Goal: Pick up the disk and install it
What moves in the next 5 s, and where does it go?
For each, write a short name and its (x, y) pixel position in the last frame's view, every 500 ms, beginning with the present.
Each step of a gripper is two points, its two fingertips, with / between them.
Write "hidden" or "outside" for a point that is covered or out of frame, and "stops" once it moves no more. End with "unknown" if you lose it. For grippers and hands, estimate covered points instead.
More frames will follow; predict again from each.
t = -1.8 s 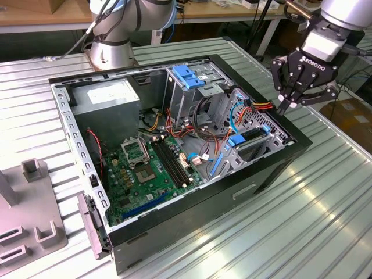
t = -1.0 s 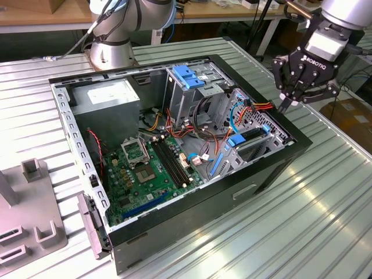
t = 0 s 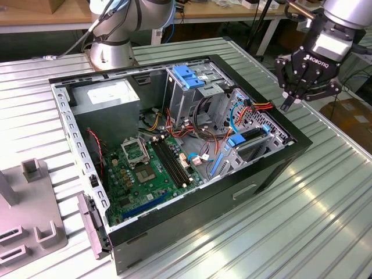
gripper: (285, 106)/(285, 106) (285, 105)/(285, 105) (284, 104)/(285, 105) (284, 105)/(284, 105) (283, 104)/(283, 104) (282, 104)/(282, 104) (278, 102)/(284, 104) (275, 101)/(284, 103) (273, 101)/(282, 103) (271, 101)/(280, 104) (269, 99)/(278, 101)

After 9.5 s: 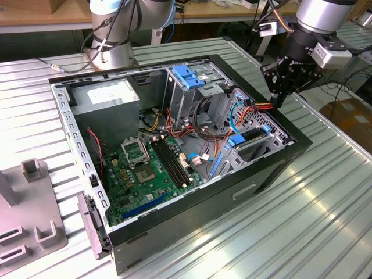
black SATA power connector: (274, 106) (272, 107) (270, 108) (269, 108) (269, 109) (269, 109) (269, 110) (268, 110) (268, 111) (265, 111) (264, 112)
gripper: (274, 102)/(276, 102) (273, 103)/(275, 103) (269, 104)/(272, 104) (268, 105)/(271, 105) (268, 105)/(271, 105) (268, 105)/(271, 105) (268, 106)/(271, 106) (268, 106)/(271, 107) (267, 107)/(270, 107) stops

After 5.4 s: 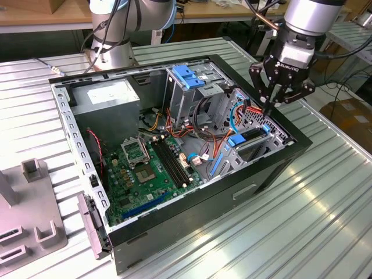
black SATA power connector: (264, 113) (264, 113) (263, 113) (263, 113) (263, 113) (263, 113) (262, 114) (262, 114) (261, 115) (259, 116) (257, 117)
gripper: (265, 109)/(268, 110) (265, 110)/(267, 111) (264, 110)/(267, 111) (264, 110)/(267, 112) (264, 110)/(267, 112) (264, 110)/(267, 112) (264, 110)/(267, 112) (263, 111)/(266, 112) (263, 111)/(266, 113) (261, 112)/(263, 114) (259, 113)/(262, 115)

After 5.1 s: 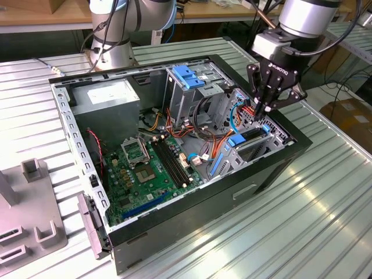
black SATA power connector: (257, 117) (255, 118) (255, 118) (255, 119) (255, 120) (255, 121) (255, 122) (255, 122) (256, 123) (256, 125) (255, 126)
gripper: (259, 113)/(261, 115) (258, 114)/(260, 116) (258, 114)/(260, 116) (258, 115)/(260, 116) (258, 116)/(260, 117) (258, 116)/(260, 118) (258, 117)/(260, 118) (258, 117)/(260, 119) (259, 118)/(261, 120) (259, 120)/(261, 122) (258, 122)/(260, 124)

